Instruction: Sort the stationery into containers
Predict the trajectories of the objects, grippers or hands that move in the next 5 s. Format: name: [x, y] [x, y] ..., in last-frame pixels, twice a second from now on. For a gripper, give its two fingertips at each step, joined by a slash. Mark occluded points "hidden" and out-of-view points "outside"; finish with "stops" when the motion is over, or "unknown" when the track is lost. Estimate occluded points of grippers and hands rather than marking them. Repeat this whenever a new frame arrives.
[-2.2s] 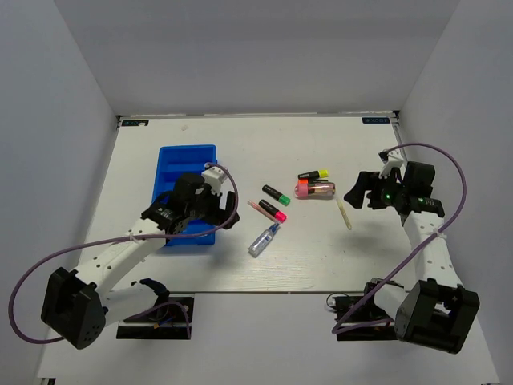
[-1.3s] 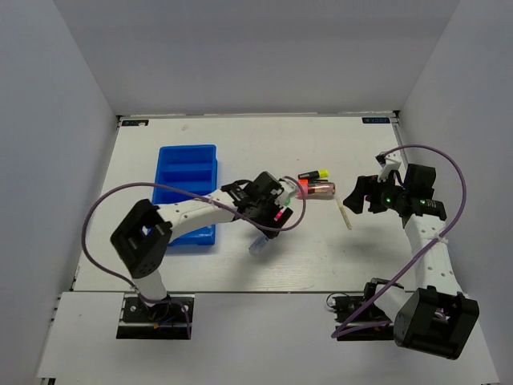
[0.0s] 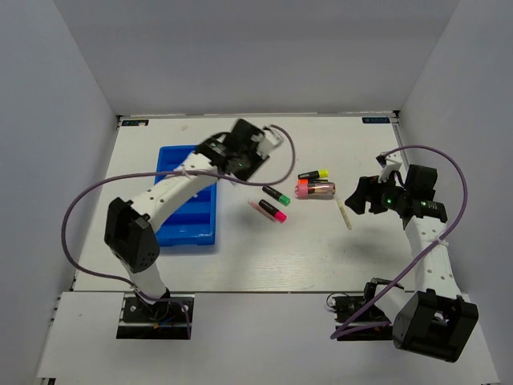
clear spray bottle: [239, 173] hidden hidden hidden hidden hidden [195, 164] stops
robot's left gripper: [242, 168]/[249, 175] [190, 159]/[194, 167] [195, 156]/[196, 164] [189, 153]/[191, 161] [184, 143]/[191, 165] [251, 146]/[253, 148] [303, 187]/[317, 205] [250, 186]/[275, 200] [215, 211]/[241, 223] [214, 214]/[240, 225] [213, 215]/[239, 226]
robot's right gripper: [347, 201]/[365, 197] [348, 201]/[348, 201] [349, 200]/[349, 200] [350, 200]/[350, 200] [349, 203]/[351, 202] [344, 205]/[358, 201] [349, 203]/[368, 196] [341, 180]/[342, 160] [324, 204]/[321, 183] [323, 202]/[321, 183] [323, 203]/[321, 190]

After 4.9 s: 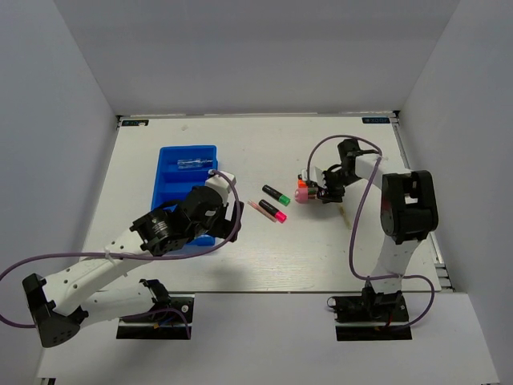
clear tube with pink cap: [315, 193] [311, 203] [240, 152] hidden [187, 169] [186, 176] [188, 181] [188, 183] hidden hidden hidden
robot's left gripper: [213, 214]/[239, 225] [208, 212]/[235, 223] [201, 196]/[228, 206] [198, 193]/[226, 205] [200, 197]/[228, 210] [201, 199]/[228, 211] [211, 204]/[226, 211] [234, 210]/[252, 226] [257, 176]/[266, 194] [275, 184]/[273, 205] [278, 179]/[277, 193]
robot's right gripper: [323, 202]/[321, 190] [322, 210]/[319, 197] [240, 160]/[241, 147] [189, 182]/[194, 171] [188, 178]/[192, 166] [188, 183]/[191, 169] [193, 170]/[193, 170] [281, 145]/[289, 139] [310, 210]/[323, 192] [311, 220]/[321, 201] [311, 220]/[321, 201]

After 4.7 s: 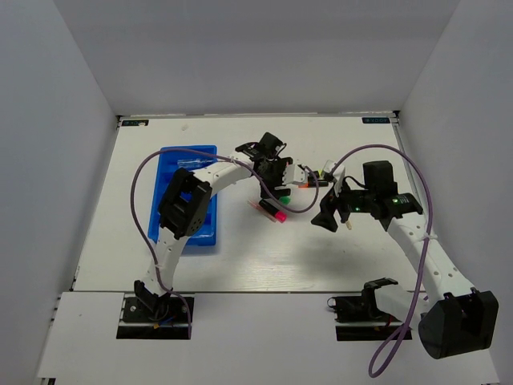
green highlighter: [276, 194] [276, 194] [276, 193] [277, 194] [276, 195] [274, 194] [229, 176] [202, 188] [190, 201] [192, 206] hidden
robot's left gripper: [279, 178]/[277, 198] [278, 180]/[277, 195] [278, 184]/[277, 201] [278, 193]/[277, 202] [277, 196]/[277, 203] [275, 194]/[276, 200] [230, 169]/[233, 177] [188, 190]/[192, 196] [182, 190]/[190, 200] [222, 179]/[229, 186] [212, 210]/[236, 218]
robot's right gripper: [311, 220]/[321, 201] [312, 220]/[321, 201] [312, 220]/[321, 201] [312, 220]/[321, 201] [312, 220]/[321, 200] [315, 216]/[319, 206] [316, 216]/[318, 213] [316, 217]/[318, 213] [315, 220]/[319, 209] [317, 216]/[326, 205] [289, 212]/[299, 200]

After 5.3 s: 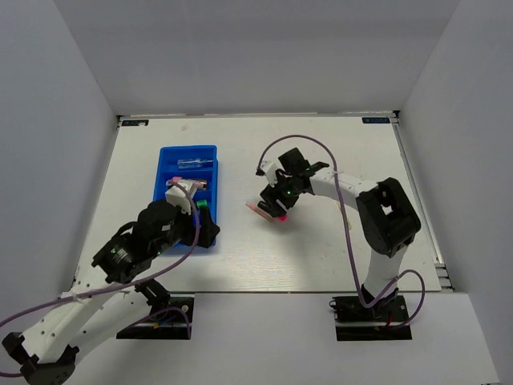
pink highlighter: [273, 211] [273, 211] [272, 211] [271, 213] [271, 213] [262, 203] [253, 192] [235, 180] [212, 190] [191, 200] [192, 201]
thin pink pen: [261, 213] [261, 213] [259, 214] [252, 224] [247, 233] [249, 230] [250, 227] stops
robot's left gripper: [193, 221]/[218, 228] [183, 231]/[209, 237] [183, 233]/[208, 239] [184, 235]/[209, 242] [185, 239]/[210, 246] [183, 240]/[208, 247] [180, 237]/[205, 245] [180, 230]/[205, 240] stops
robot's right gripper: [272, 215]/[282, 201] [267, 214]/[276, 200] [261, 219]/[269, 208] [264, 216]/[273, 206] [264, 216]/[273, 205] [265, 213]/[267, 209] [265, 216]/[268, 211] [222, 176]/[223, 171] [185, 203]/[185, 198] [184, 202]/[183, 196] [181, 194]/[181, 194]

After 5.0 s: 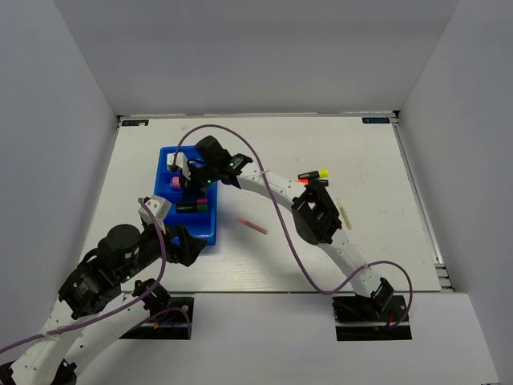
orange highlighter: [313, 183] [313, 183] [313, 183] [313, 183] [313, 183] [313, 183] [313, 185] [311, 190] [271, 189] [205, 181] hidden
robot's left gripper: [183, 229]/[206, 240] [206, 230]/[223, 241] [226, 232]/[243, 247] [225, 235]/[242, 251] [225, 237]/[241, 253] [224, 238]/[241, 254] [222, 238]/[239, 254] [218, 236]/[235, 252] [215, 224]/[232, 242] [214, 219]/[231, 238] [212, 219]/[229, 238]
robot's right gripper: [182, 196]/[182, 195] [254, 166]/[260, 151] [319, 197]/[319, 184] [320, 193]/[319, 181] [320, 187]/[319, 175] [320, 190]/[319, 179] [320, 189]/[319, 183] [321, 190]/[320, 184] [282, 196]/[282, 191] [206, 195]/[207, 190] [191, 203]/[192, 197]

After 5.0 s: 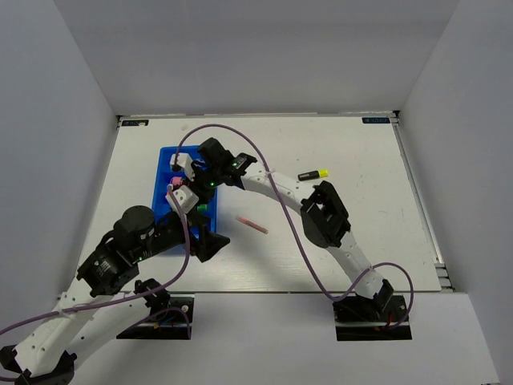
yellow highlighter: [313, 175] hidden hidden [313, 175] [313, 175] [313, 175] [311, 175] [298, 180] [284, 185] [268, 187] hidden
robot's left gripper: [212, 219]/[230, 238] [210, 220]/[227, 239] [219, 232]/[219, 232] [221, 234]/[239, 250] [223, 236]/[240, 252] [225, 238]/[241, 254] [225, 238]/[242, 254] [225, 238]/[242, 254] [223, 237]/[240, 253] [221, 221]/[238, 240] [220, 210]/[236, 231]
robot's right gripper: [190, 203]/[191, 198] [192, 209]/[194, 201] [204, 169]/[207, 161] [315, 181]/[315, 168] [319, 174]/[315, 161] [319, 178]/[314, 166] [320, 178]/[315, 166] [323, 184]/[320, 178] [315, 187]/[315, 182] [270, 191]/[269, 186] [207, 193]/[207, 188]

